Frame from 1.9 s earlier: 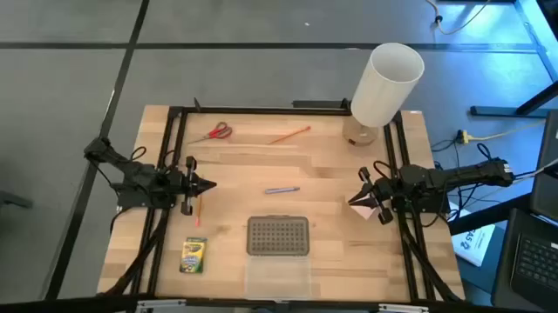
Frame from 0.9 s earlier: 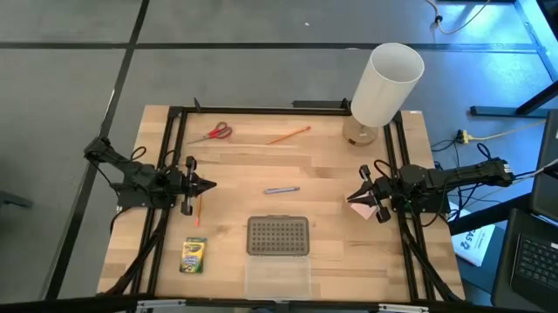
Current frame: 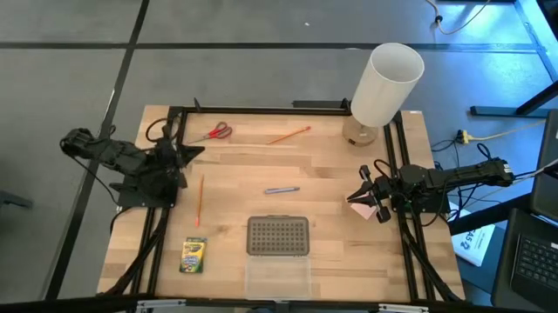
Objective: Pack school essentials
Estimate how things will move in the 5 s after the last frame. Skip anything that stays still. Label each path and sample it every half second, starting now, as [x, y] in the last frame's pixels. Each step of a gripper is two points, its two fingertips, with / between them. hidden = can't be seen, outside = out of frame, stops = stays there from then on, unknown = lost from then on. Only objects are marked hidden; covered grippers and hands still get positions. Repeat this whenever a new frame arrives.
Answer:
robot's left gripper: [207, 147]/[207, 147] [205, 135]/[205, 135] [212, 136]/[212, 136] [217, 138]/[219, 140] [220, 135]/[223, 139] [226, 134]/[229, 138] [228, 132]/[231, 135] [226, 130]/[229, 133] [228, 130]/[231, 133] [228, 131]/[231, 134] [229, 135]/[231, 137]
robot's right gripper: [347, 201]/[347, 199] [347, 201]/[347, 199] [348, 201]/[347, 199] [347, 201]/[347, 199] [347, 199]/[346, 197] [347, 199]/[346, 197] [347, 198]/[346, 197] [346, 199]/[346, 197] [344, 190]/[344, 188] stops

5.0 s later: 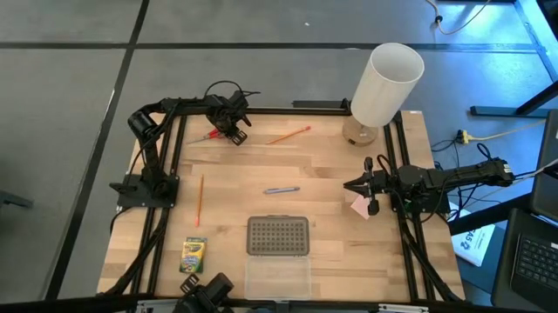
red-handled scissors: [214, 133] [215, 132] [221, 130] hidden hidden [276, 212] [282, 243] [281, 254] [278, 259] [271, 258] [265, 256]
clear pencil case with gray lid: [278, 257] [278, 257] [278, 257] [278, 257] [278, 257] [278, 257] [278, 257] [278, 257] [277, 255] [273, 251] [267, 246]
robot's left gripper: [229, 135]/[231, 137] [230, 136]/[230, 136] [236, 135]/[236, 135] [253, 150]/[253, 150] [273, 181]/[273, 181] [280, 220]/[280, 220] [282, 253]/[282, 253] [281, 269]/[281, 269] [281, 265]/[281, 265] [278, 262]/[278, 262] [270, 269]/[270, 269]
robot's right gripper: [343, 187]/[343, 185] [343, 187]/[343, 185] [343, 187]/[343, 185] [344, 187]/[343, 185] [345, 185]/[345, 183] [337, 191]/[337, 189] [336, 200]/[335, 198] stops

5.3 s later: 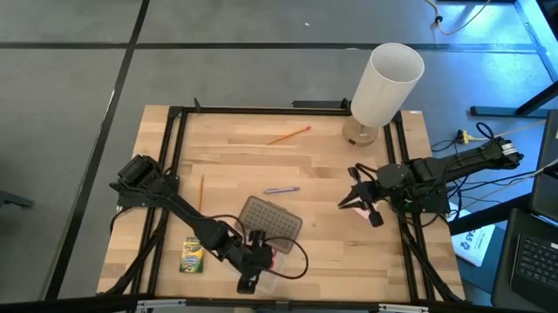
red-handled scissors: [263, 256] [260, 253] [256, 251] stops
clear pencil case with gray lid: [262, 243] [258, 240] [254, 237] stops
robot's left gripper: [268, 268]/[268, 268] [266, 266]/[266, 267] [262, 269]/[262, 269] [257, 273]/[257, 273] [259, 268]/[258, 269] [260, 266]/[259, 267] [263, 263]/[261, 269] [263, 262]/[261, 268] [249, 222]/[249, 228] [239, 209]/[240, 215] [238, 200]/[238, 206]
robot's right gripper: [339, 209]/[339, 207] [343, 209]/[342, 207] [342, 208]/[341, 206] [342, 208]/[341, 206] [342, 208]/[341, 206] [342, 208]/[341, 206] [342, 208]/[341, 206] [340, 207]/[339, 205] [319, 203]/[318, 201] [299, 196]/[299, 191] [294, 193]/[292, 186]

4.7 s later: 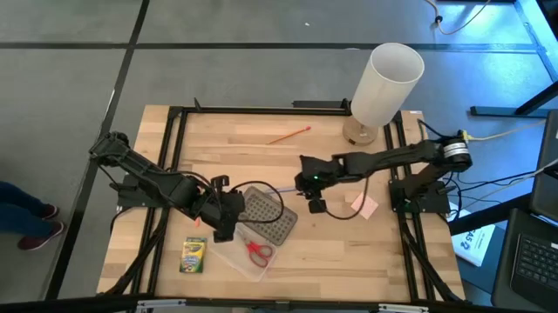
lavender pen: [282, 190] [282, 190] [282, 190] [281, 188] [281, 187] [283, 181] [275, 178] [266, 190] [259, 211] [253, 228] [252, 231]
robot's left gripper: [237, 207]/[238, 213] [238, 198]/[239, 204] [238, 197]/[239, 203] [238, 197]/[239, 203] [238, 197]/[239, 203] [238, 197]/[239, 203] [234, 196]/[234, 201] [220, 194]/[221, 200] [216, 201]/[216, 208] [216, 207]/[215, 213] [218, 209]/[218, 215]
robot's right gripper: [297, 195]/[296, 188] [292, 192]/[291, 185] [293, 190]/[292, 183] [294, 190]/[293, 186] [293, 188]/[293, 185] [293, 184]/[293, 182] [287, 177]/[288, 175] [271, 194]/[272, 192] [260, 221]/[261, 219] [260, 235]/[261, 234] [263, 241]/[265, 239]

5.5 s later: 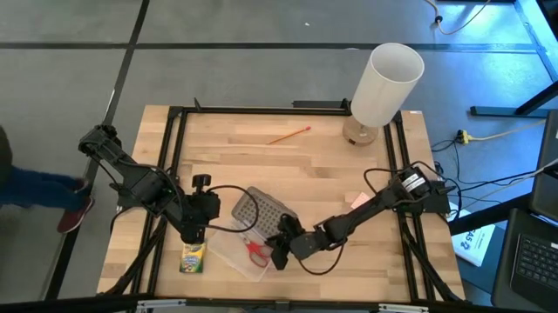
red-handled scissors: [255, 250] [255, 250] [255, 250] [255, 250] [257, 247] [259, 245] [262, 240] [266, 229] [271, 217] [273, 210] [273, 210]
lavender pen: [250, 234] [250, 244] [253, 250] [248, 247] [250, 245] [252, 243] [255, 240] [260, 235] [265, 230] stops
clear pencil case with gray lid: [253, 234] [253, 234] [253, 234] [253, 234] [254, 231] [255, 229] [257, 225] [262, 214] [267, 204] [270, 197] [269, 197]
robot's left gripper: [219, 209]/[219, 216] [219, 210]/[219, 216] [219, 210]/[218, 217] [218, 212]/[218, 218] [218, 212]/[218, 218] [219, 212]/[218, 218] [219, 211]/[218, 218] [219, 211]/[219, 217] [220, 209]/[220, 215] [214, 207]/[217, 212] [199, 220]/[204, 223]
robot's right gripper: [265, 243]/[266, 241] [260, 251]/[261, 249] [261, 251]/[263, 248] [260, 248]/[261, 245] [259, 232]/[261, 228] [272, 209]/[274, 206] [275, 197]/[276, 194] [279, 178]/[280, 175] [280, 168]/[280, 166] [274, 182]/[274, 178] [277, 213]/[276, 210]

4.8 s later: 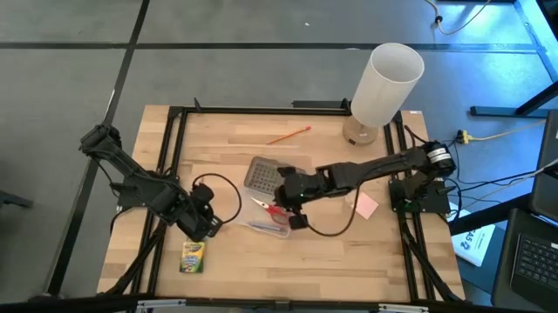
orange pencil: [200, 201] [200, 201] [200, 201] [200, 201] [200, 201] [200, 201] [203, 201] [211, 201] [221, 203] [236, 208] [259, 213]
robot's left gripper: [207, 214]/[211, 217] [193, 222]/[198, 224] [191, 222]/[196, 223] [193, 220]/[198, 222] [194, 222]/[199, 223] [195, 222]/[200, 224] [196, 222]/[199, 223] [200, 222]/[200, 222] [208, 216]/[208, 217] [223, 211]/[223, 211] [240, 210]/[240, 210]
robot's right gripper: [275, 206]/[274, 203] [277, 216]/[276, 212] [277, 216]/[276, 212] [277, 216]/[276, 212] [277, 216]/[276, 212] [277, 216]/[276, 212] [277, 216]/[277, 212] [282, 215]/[281, 212] [288, 214]/[287, 211] [295, 212]/[294, 208] [295, 212]/[294, 208]

